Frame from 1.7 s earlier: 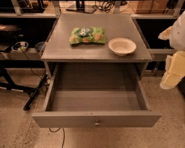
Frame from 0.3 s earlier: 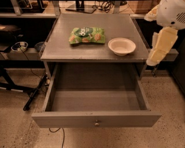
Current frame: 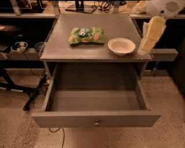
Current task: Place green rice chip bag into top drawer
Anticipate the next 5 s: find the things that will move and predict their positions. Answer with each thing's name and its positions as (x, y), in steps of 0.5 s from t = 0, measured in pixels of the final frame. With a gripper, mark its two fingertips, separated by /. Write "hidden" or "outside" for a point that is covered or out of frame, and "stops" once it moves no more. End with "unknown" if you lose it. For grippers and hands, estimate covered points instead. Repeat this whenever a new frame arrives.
robot gripper: (141, 53)/(133, 10) (129, 46)/(123, 4) (121, 41)/(116, 2) (115, 38)/(111, 1) (110, 35)/(107, 1) (105, 34)/(103, 1) (100, 34)/(100, 2) (98, 34)/(99, 2) (98, 34)/(98, 3) (95, 36)/(95, 5) (90, 37)/(90, 8)

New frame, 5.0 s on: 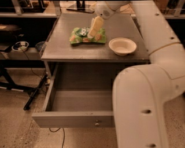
robot gripper: (90, 37)/(90, 8) (85, 40)/(86, 12) (82, 42)/(83, 16) (80, 44)/(82, 19) (79, 44)/(81, 19) (78, 45)/(80, 21) (78, 48)/(79, 25) (77, 49)/(78, 29) (76, 47)/(76, 33) (76, 44)/(76, 34) (75, 42)/(76, 35)

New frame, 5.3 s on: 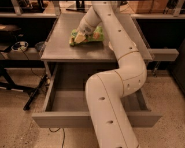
green rice chip bag: (87, 36) (84, 37) (86, 36) (89, 34) (93, 33) (112, 18) (132, 4) (132, 8) (133, 13) (133, 20) (128, 29)
robot gripper: (75, 42)/(76, 35) (73, 41)/(73, 32) (76, 37)/(75, 29) (80, 33)/(78, 26) (84, 32)/(82, 24) outside outside outside outside (115, 8)/(117, 4) (112, 19)/(116, 12)

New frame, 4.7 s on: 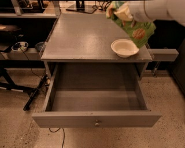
green rice chip bag: (132, 24) (126, 32) (120, 38) (116, 42) (111, 49) (108, 58) (106, 69) (105, 80) (103, 86) (102, 89) (103, 91)
robot gripper: (114, 13)/(117, 9) (111, 23)/(116, 13) (108, 29)/(112, 18) (105, 35)/(108, 23) (102, 41)/(105, 30) (99, 50)/(102, 39) (97, 62)/(100, 52) (94, 74)/(98, 64) (92, 81)/(96, 71) (91, 84)/(95, 75) (91, 86)/(95, 77)

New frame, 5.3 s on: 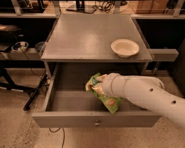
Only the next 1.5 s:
green rice chip bag: (104, 93) (105, 95) (105, 96) (105, 97)
robot gripper: (92, 88)/(96, 79) (91, 90)/(95, 82) (91, 92)/(95, 84) (92, 93)/(95, 85)

